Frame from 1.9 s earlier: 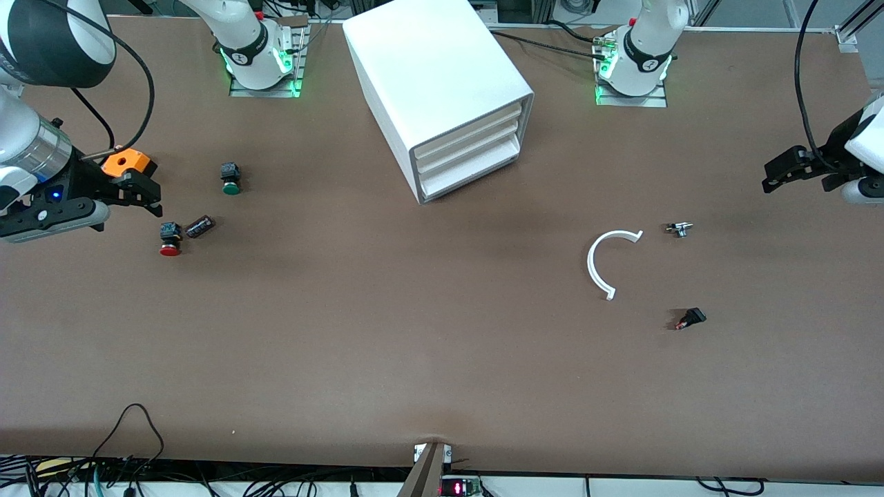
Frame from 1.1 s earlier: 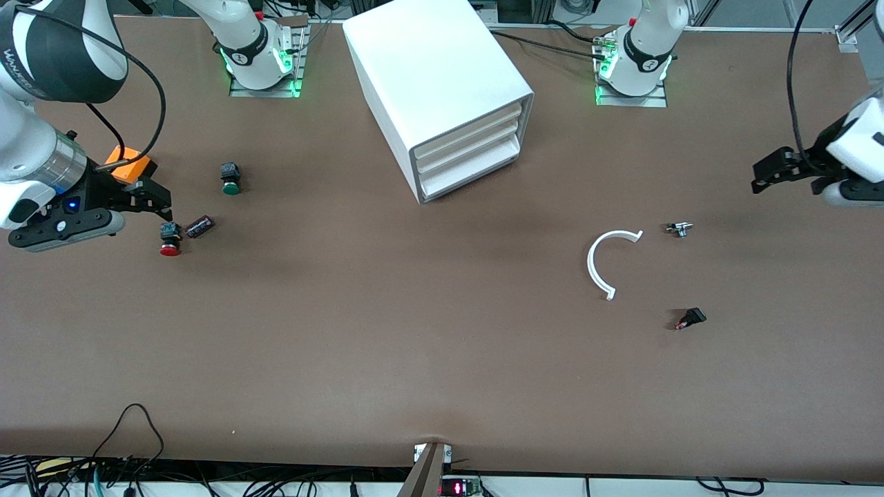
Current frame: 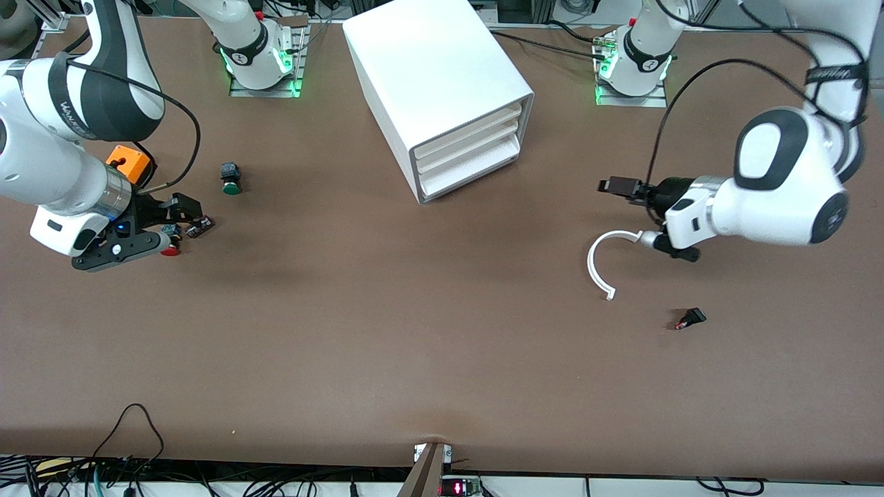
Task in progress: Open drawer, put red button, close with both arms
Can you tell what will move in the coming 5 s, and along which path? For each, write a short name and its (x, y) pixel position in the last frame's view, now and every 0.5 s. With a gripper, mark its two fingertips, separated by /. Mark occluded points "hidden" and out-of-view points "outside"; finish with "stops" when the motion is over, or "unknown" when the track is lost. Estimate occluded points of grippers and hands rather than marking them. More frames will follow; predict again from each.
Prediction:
white drawer: (452, 124) (452, 124) (452, 124) (452, 124) (452, 124) (452, 124) (453, 127) (462, 139) (473, 154) (483, 168) (485, 170)
robot's left gripper: (601, 186)/(631, 198) (548, 178)/(560, 193) (508, 164)/(509, 176) (472, 150)/(472, 161) (458, 142)/(458, 152) (456, 144)/(456, 146) (458, 148)/(458, 150) (469, 167)/(469, 168) (483, 189)/(484, 190) (492, 199)/(493, 202) (534, 203)/(538, 208)
robot's right gripper: (150, 238)/(197, 224) (152, 233)/(198, 220) (166, 216)/(209, 203) (164, 207)/(204, 195) (129, 228)/(168, 215) (133, 233)/(170, 223) (143, 235)/(177, 224) (149, 235)/(174, 226) stops

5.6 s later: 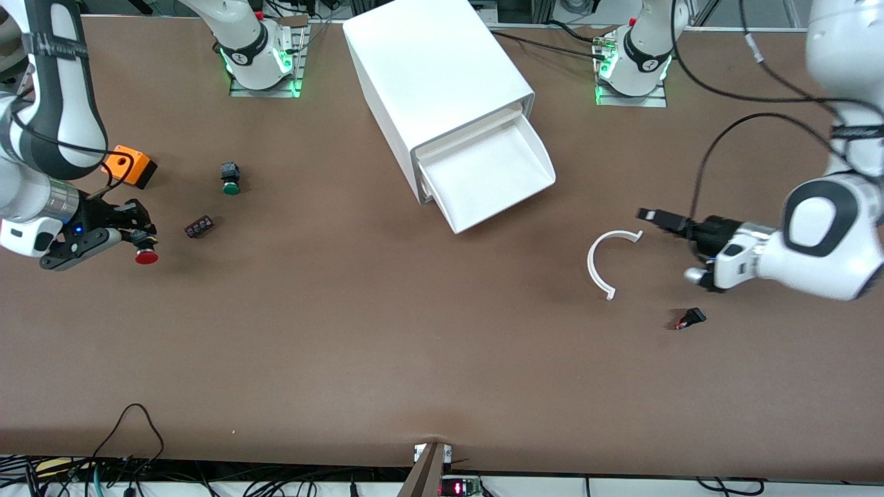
red push button: (145, 247) (206, 245) (368, 219) (455, 197) (476, 190) (478, 186) (479, 184) (479, 184) (478, 183) (469, 170) (456, 153)
white drawer: (485, 170) (485, 170) (485, 170) (485, 170) (485, 170) (485, 170) (485, 170) (485, 170) (484, 169) (474, 156) (460, 136)
robot's left gripper: (638, 213)/(657, 222) (716, 207)/(755, 219) (750, 200)/(804, 212) (754, 170)/(811, 178) (753, 174)/(808, 177) (709, 181)/(760, 178) (623, 204)/(664, 190) (551, 234)/(586, 218) (502, 230)/(533, 214) (471, 209)/(503, 193) (450, 189)/(483, 174)
robot's right gripper: (136, 238)/(152, 230) (195, 232)/(214, 226) (360, 203)/(379, 201) (466, 181)/(484, 183) (471, 179)/(488, 184) (474, 170)/(493, 178) (438, 175)/(479, 189) (314, 205)/(364, 212) (189, 218)/(242, 212) (107, 208)/(158, 194) (104, 174)/(155, 156)

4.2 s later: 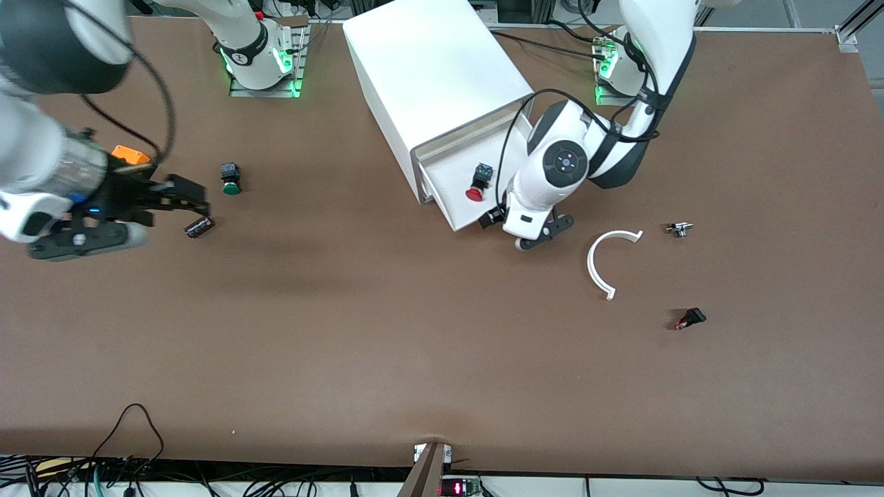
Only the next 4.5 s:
red push button: (478, 182) (462, 162) hidden hidden hidden hidden hidden hidden hidden hidden
white drawer: (483, 168) (468, 147) (455, 130) stops
robot's left gripper: (487, 221)/(519, 205) (461, 200)/(493, 184) (441, 178)/(474, 164) (436, 174)/(469, 159) (490, 215)/(525, 203) (585, 225)/(624, 219) (682, 207)/(729, 203) (725, 169)/(779, 164) (756, 169)/(812, 166) (765, 184)/(824, 185)
robot's right gripper: (150, 220)/(202, 210) (103, 192)/(155, 175) (119, 169)/(169, 151) (122, 171)/(172, 156) (113, 173)/(166, 157) (103, 174)/(158, 158) (102, 176)/(156, 161) stops

